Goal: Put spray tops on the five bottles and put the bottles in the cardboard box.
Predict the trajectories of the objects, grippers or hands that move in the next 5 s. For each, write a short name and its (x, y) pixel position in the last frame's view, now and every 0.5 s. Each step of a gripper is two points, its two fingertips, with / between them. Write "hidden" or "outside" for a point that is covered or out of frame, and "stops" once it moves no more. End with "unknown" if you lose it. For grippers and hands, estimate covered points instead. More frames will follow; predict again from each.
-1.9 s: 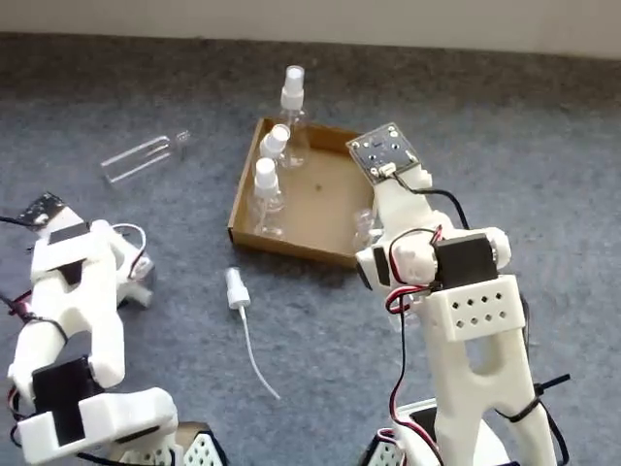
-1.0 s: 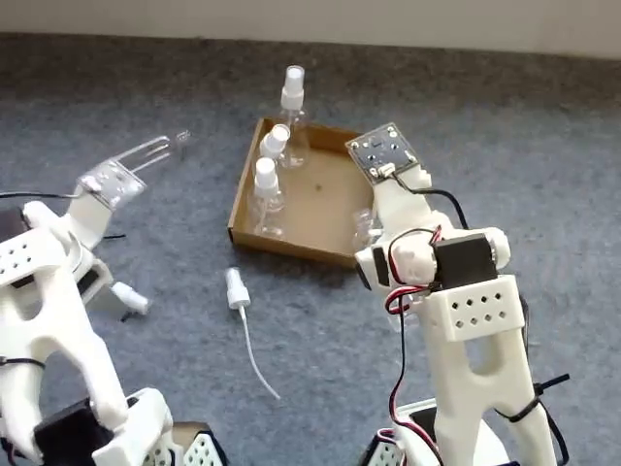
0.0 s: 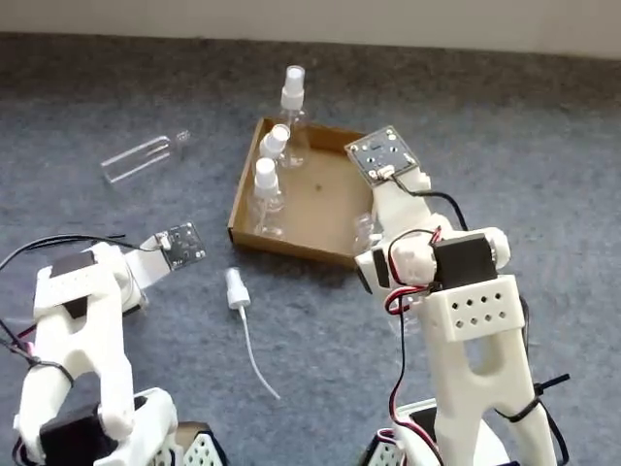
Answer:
clear plastic bottle: (387, 277) (387, 277) (387, 277) (380, 282) (358, 278) (326, 268) (300, 263) stops
white spray top with tube: (103, 289) (98, 299) hidden hidden hidden hidden (106, 162) (217, 142) (274, 135) (277, 151) (279, 179)
left gripper: (116, 282)/(118, 318) (97, 272)/(105, 289) (111, 280)/(134, 309) (113, 285)/(127, 307) (99, 238)/(114, 252) (72, 155)/(97, 161) (61, 84)/(99, 81) (183, 61)/(228, 61) (253, 48)/(293, 54) (259, 69)/(295, 75) (265, 109)/(297, 116)
right gripper: (367, 285)/(408, 270) (367, 285)/(408, 270) (367, 286)/(408, 271) (360, 291)/(401, 274) (338, 287)/(380, 269) (305, 279)/(348, 257) (279, 276)/(320, 248) (277, 278)/(317, 243) (276, 278)/(317, 242) (276, 278)/(318, 244) (276, 273)/(320, 242)

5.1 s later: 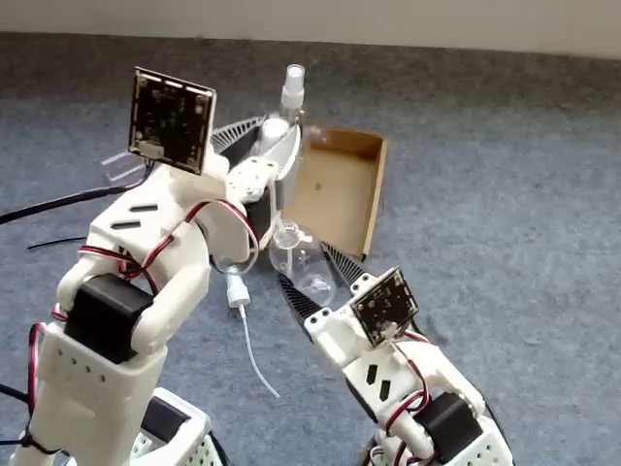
clear plastic bottle: (303, 263) (308, 263) (311, 263) (310, 263) (311, 263) (311, 263) (311, 263) (332, 237) (318, 187) (270, 187) (236, 175)
white spray top with tube: (279, 184) (285, 216) (291, 240) (300, 235) (300, 235) (304, 236) (304, 236) (328, 209) (310, 151) (253, 153) (216, 139)
left gripper: (266, 117)/(298, 124) (263, 161)/(295, 172) (254, 191)/(289, 205) (229, 170)/(274, 183) (226, 164)/(270, 177) (240, 162)/(282, 176) (248, 166)/(289, 182) (118, 195)/(163, 202) (155, 221)/(226, 235) (168, 233)/(246, 244) (162, 233)/(233, 242)
right gripper: (277, 272)/(320, 242) (280, 269)/(324, 240) (283, 266)/(328, 238) (284, 265)/(329, 237) (285, 265)/(329, 237) (286, 266)/(330, 239) (286, 265)/(329, 238) (306, 236)/(355, 217) (293, 190)/(342, 171) (242, 192)/(286, 167) (207, 182)/(254, 158)

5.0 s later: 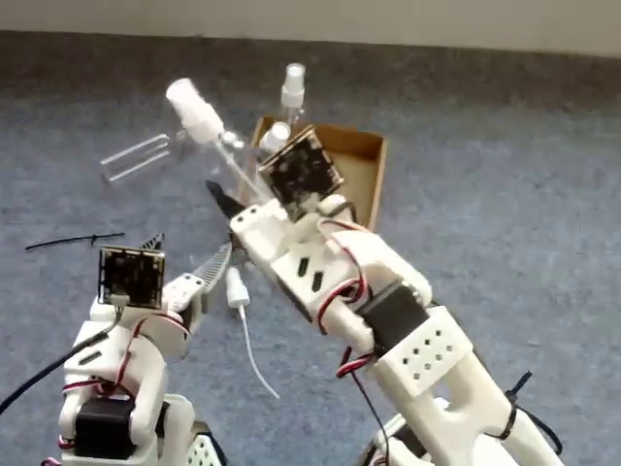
clear plastic bottle: (236, 175) (229, 175) (203, 191) (197, 201) (241, 167) (372, 103) (362, 109) (355, 126) (348, 144) stops
white spray top with tube: (216, 139) (214, 138) (183, 154) (189, 176) (229, 133) (374, 58) (365, 71) (355, 90) (345, 109) (344, 114) (349, 111)
left gripper: (162, 233)/(233, 242) (162, 231)/(244, 255) (159, 227)/(236, 269) (138, 229)/(215, 262) (132, 228)/(227, 237) stops
right gripper: (207, 182)/(254, 158) (203, 185)/(252, 161) (174, 202)/(223, 166) (171, 217)/(219, 177) (213, 178)/(266, 152) (345, 109)/(396, 99) (342, 101)/(384, 97) (335, 123)/(376, 117) (329, 144)/(368, 138) (328, 150)/(368, 143) (327, 147)/(373, 140)

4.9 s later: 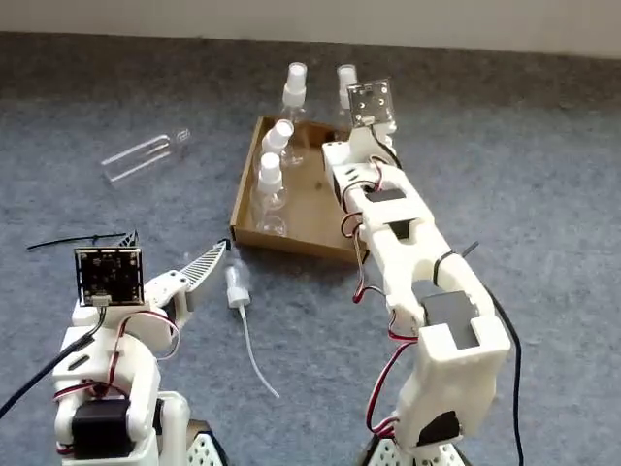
clear plastic bottle: (347, 150) (348, 137) (349, 137) (350, 144) (350, 157) (349, 163) (351, 159) (353, 132) (387, 95) (436, 127) (444, 217)
white spray top with tube: (348, 115) (350, 95) (350, 96) (348, 109) (347, 117) (348, 117) (350, 115) (361, 108) (367, 103) stops
clear bottle with spray top: (293, 117) (292, 117) (291, 118) (292, 118) (292, 118) (290, 119) (280, 120) stops
right gripper: (326, 151)/(373, 144) (331, 131)/(373, 127) (333, 126)/(373, 123) (334, 131)/(373, 127) (333, 140)/(370, 137) (331, 145)/(368, 143) (334, 139)/(371, 138) (341, 111)/(378, 112) (380, 71)/(418, 77) (421, 106)/(462, 111) (423, 200)/(464, 201)

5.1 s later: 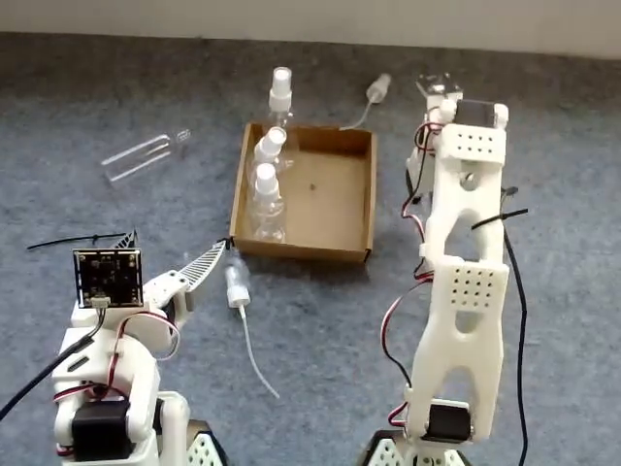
clear plastic bottle: (441, 236) (439, 256) stops
left gripper: (135, 231)/(228, 241) (137, 231)/(229, 242) (137, 231)/(229, 242) (137, 231)/(229, 242) (137, 231)/(229, 242) (112, 241)/(204, 244) (87, 250)/(179, 247) (83, 253)/(174, 249) (80, 256)/(169, 252) (76, 258)/(165, 254) (76, 258)/(165, 254)
right gripper: (419, 219)/(460, 219) (415, 229)/(464, 229) (394, 136)/(444, 134) (368, 131)/(417, 126) (342, 126)/(390, 118) (354, 108)/(399, 102) (367, 89)/(408, 85) (366, 94)/(405, 90) (365, 98)/(402, 94) (364, 103)/(400, 99) (360, 102)/(397, 97)

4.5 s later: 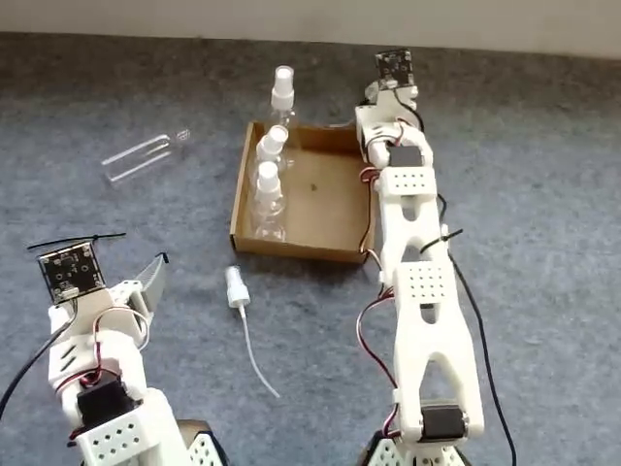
left gripper: (76, 258)/(165, 254) (76, 258)/(165, 254) (76, 258)/(165, 254) (76, 258)/(165, 254) (76, 258)/(165, 254) (76, 258)/(165, 254) (68, 253)/(158, 245) (74, 257)/(167, 253) (87, 273)/(179, 274) (101, 291)/(190, 298) (113, 306)/(158, 320)
right gripper: (364, 103)/(400, 99) (360, 102)/(397, 97) (357, 100)/(394, 96) (360, 100)/(398, 96) (365, 101)/(404, 98) (371, 101)/(409, 99) (437, 107)/(482, 114) (519, 140)/(570, 155) (493, 207)/(540, 219) (438, 281)/(479, 285) (441, 310)/(467, 312)

